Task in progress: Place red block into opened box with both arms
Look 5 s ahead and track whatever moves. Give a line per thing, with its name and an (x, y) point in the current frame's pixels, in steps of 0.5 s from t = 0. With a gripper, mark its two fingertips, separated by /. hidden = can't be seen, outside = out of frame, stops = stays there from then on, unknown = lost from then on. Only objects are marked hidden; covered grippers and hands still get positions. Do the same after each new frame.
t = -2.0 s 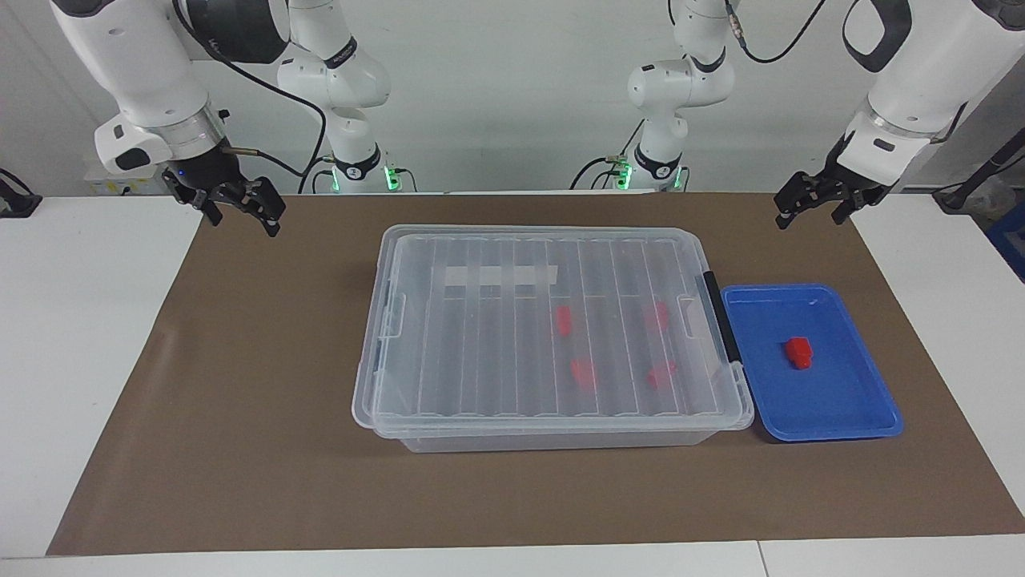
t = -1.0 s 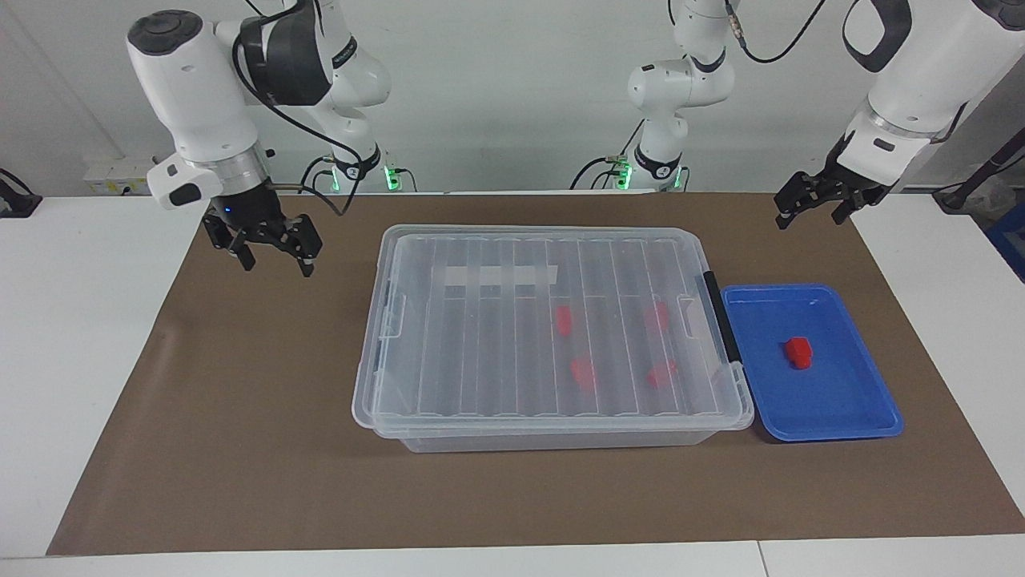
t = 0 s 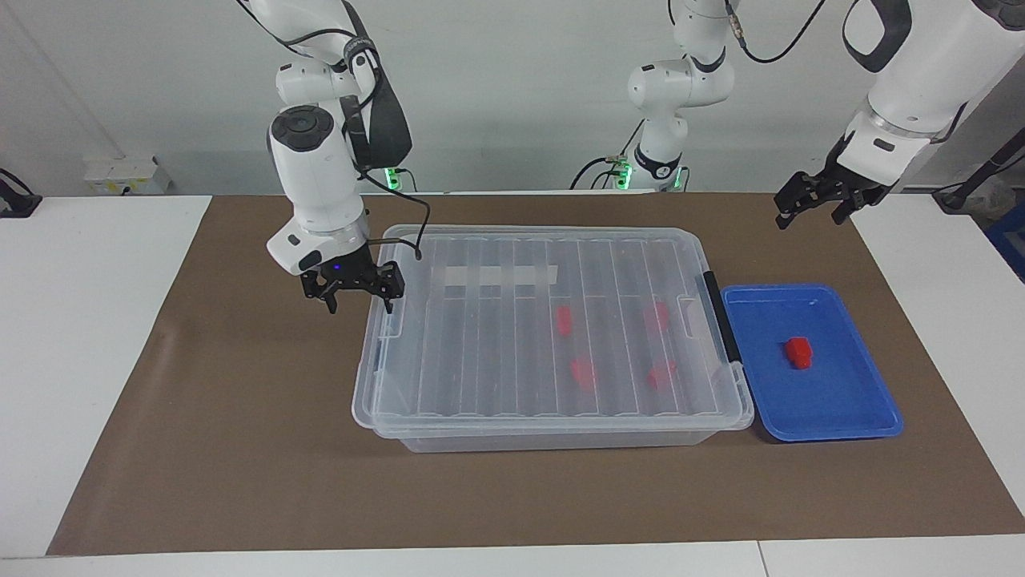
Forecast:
clear plastic lid: (546, 327) (546, 327) (513, 327) (489, 327) (445, 327) (419, 327) stops
robot's left gripper: (785, 224)/(837, 218) (785, 224)/(837, 218) (785, 224)/(837, 218) (785, 224)/(837, 218) (785, 224)/(837, 218) (785, 223)/(837, 218) (793, 224)/(847, 220) (825, 272)/(877, 267) (794, 306)/(838, 301) (775, 331)/(816, 327) (774, 345)/(814, 342)
robot's right gripper: (336, 310)/(387, 310) (335, 303)/(386, 304) (307, 296)/(358, 298) (261, 297)/(314, 297) (234, 299)/(288, 295) (207, 300)/(261, 294) (201, 300)/(256, 294) (210, 282)/(265, 285) (234, 249)/(289, 259) (217, 229)/(273, 240) (211, 229)/(266, 242)

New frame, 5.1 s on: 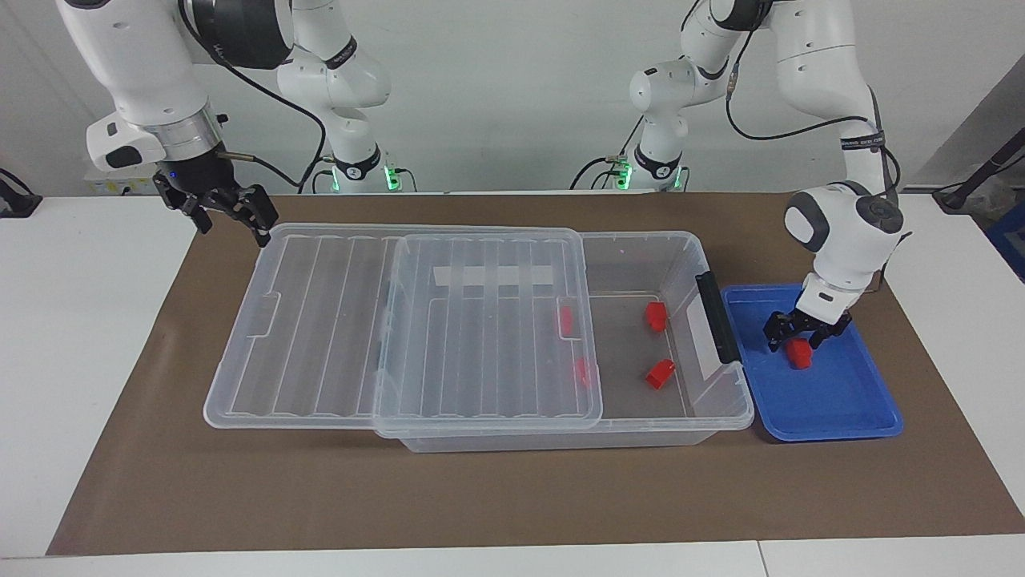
red block: (799, 351) (798, 353) (823, 340) (728, 302) (642, 312) (638, 326) (622, 344) stops
robot's left gripper: (775, 346)/(814, 343) (789, 347)/(805, 347) (810, 324)/(825, 322) (717, 297)/(729, 289) (626, 311)/(639, 303) (624, 328)/(636, 321) (608, 343)/(621, 337) (602, 345)/(630, 332) (640, 326)/(679, 305) (763, 264)/(815, 253) (842, 242)/(892, 230)
robot's right gripper: (208, 229)/(263, 242) (208, 230)/(262, 243) (208, 230)/(262, 243) (208, 230)/(262, 243) (208, 230)/(262, 243) (208, 230)/(262, 243) (201, 230)/(256, 244) (169, 258)/(221, 271) (179, 302)/(197, 306) (208, 315)/(209, 315) (236, 311)/(237, 311)

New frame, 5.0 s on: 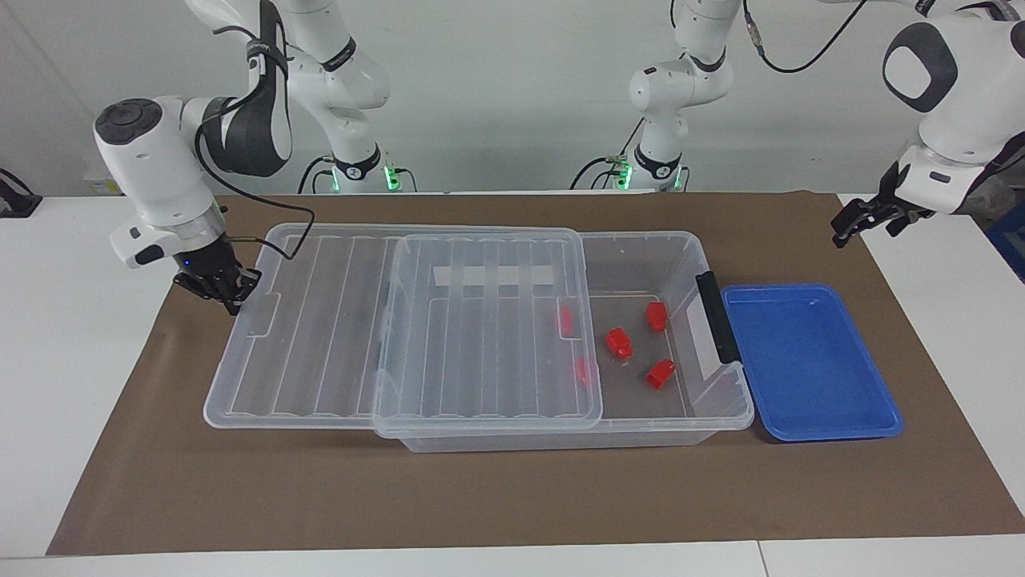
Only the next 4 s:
clear plastic lid: (413, 327) (440, 327) (480, 327) (510, 327) (534, 327) (557, 329) stops
robot's left gripper: (841, 242)/(891, 231) (831, 234)/(884, 224) (822, 212)/(876, 203) (807, 223)/(863, 218) (796, 230)/(854, 226) stops
robot's right gripper: (235, 311)/(235, 311) (275, 311)/(276, 311) (301, 308)/(301, 308) (331, 305)/(332, 305) (361, 301)/(361, 301) (381, 298)/(381, 298) (368, 296)/(369, 296) (281, 275)/(320, 275) (220, 241)/(276, 246)

